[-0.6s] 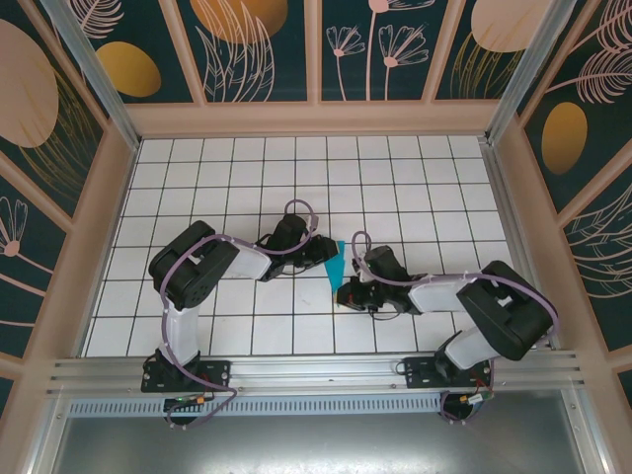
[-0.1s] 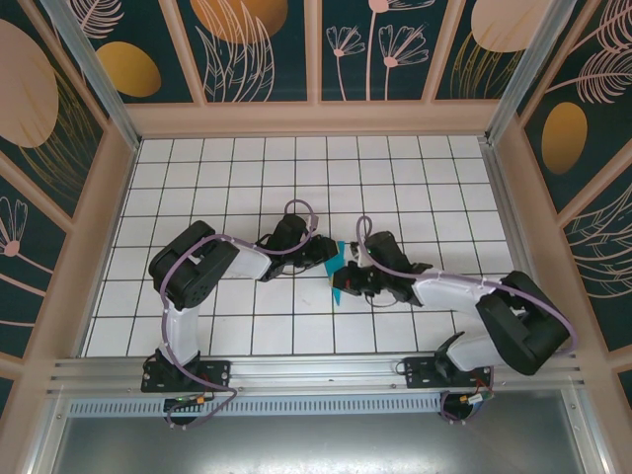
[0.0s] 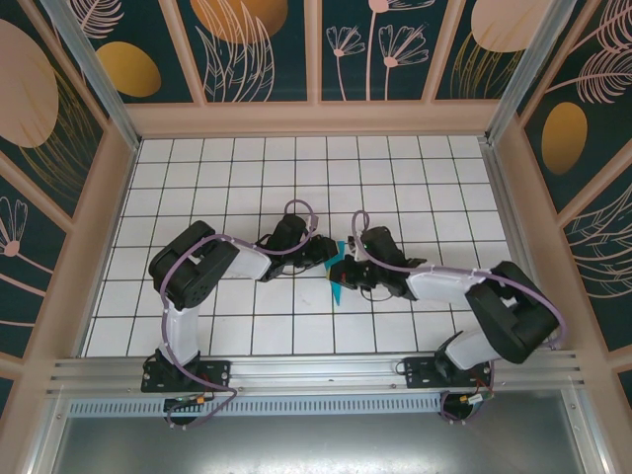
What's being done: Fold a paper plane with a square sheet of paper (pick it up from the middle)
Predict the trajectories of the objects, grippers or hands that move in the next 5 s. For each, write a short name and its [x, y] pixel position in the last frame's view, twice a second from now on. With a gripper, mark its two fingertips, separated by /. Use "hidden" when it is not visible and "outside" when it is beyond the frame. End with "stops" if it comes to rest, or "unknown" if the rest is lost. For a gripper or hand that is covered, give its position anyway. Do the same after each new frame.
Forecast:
robot's left gripper: [333, 252]/[337, 250] [331, 252]/[339, 248] [332, 245]/[340, 241] [329, 251]/[337, 248] [315, 237]/[323, 234] [312, 231]/[318, 228] [328, 251]/[331, 250] [328, 250]/[330, 249] [327, 248]/[331, 246] [307, 231]/[321, 226] [311, 249]/[333, 246]
robot's right gripper: [328, 276]/[329, 276] [332, 282]/[332, 283] [332, 283]/[333, 284] [332, 285]/[333, 285] [332, 285]/[333, 285] [332, 285]/[332, 285] [332, 285]/[332, 285] [337, 295]/[338, 295] [346, 302]/[346, 302] [361, 276]/[367, 278] [357, 265]/[367, 271]

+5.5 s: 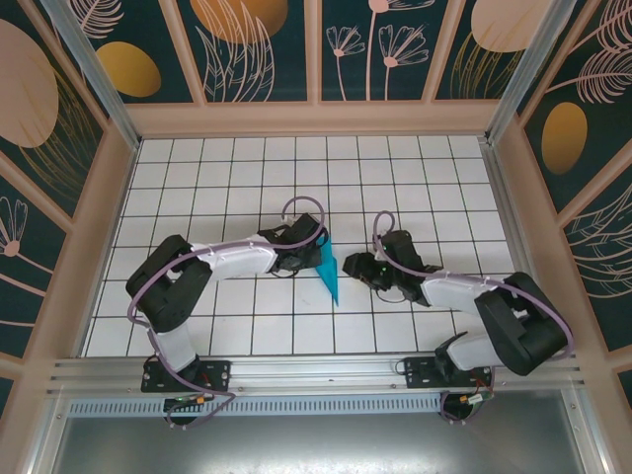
blue folded paper plane: [326, 265] [325, 266] [325, 266] [323, 262] [323, 244] [323, 231] stops
robot's left gripper: [305, 257]/[313, 256] [299, 258]/[307, 256] [300, 256]/[308, 255] [300, 253]/[309, 252] [281, 241]/[292, 238] [263, 243]/[276, 238] [261, 244]/[274, 239] [258, 243]/[271, 238] [200, 229]/[232, 212] [159, 232]/[192, 214] [163, 227]/[199, 216]
robot's right gripper: [344, 266]/[354, 272] [328, 266]/[340, 271] [320, 268]/[331, 272] [320, 273]/[325, 273] [325, 254]/[326, 254] [326, 235]/[328, 235] [327, 238]/[331, 239] [322, 227]/[338, 227] [392, 192]/[422, 199] [442, 221]/[470, 230] [425, 217]/[456, 221]

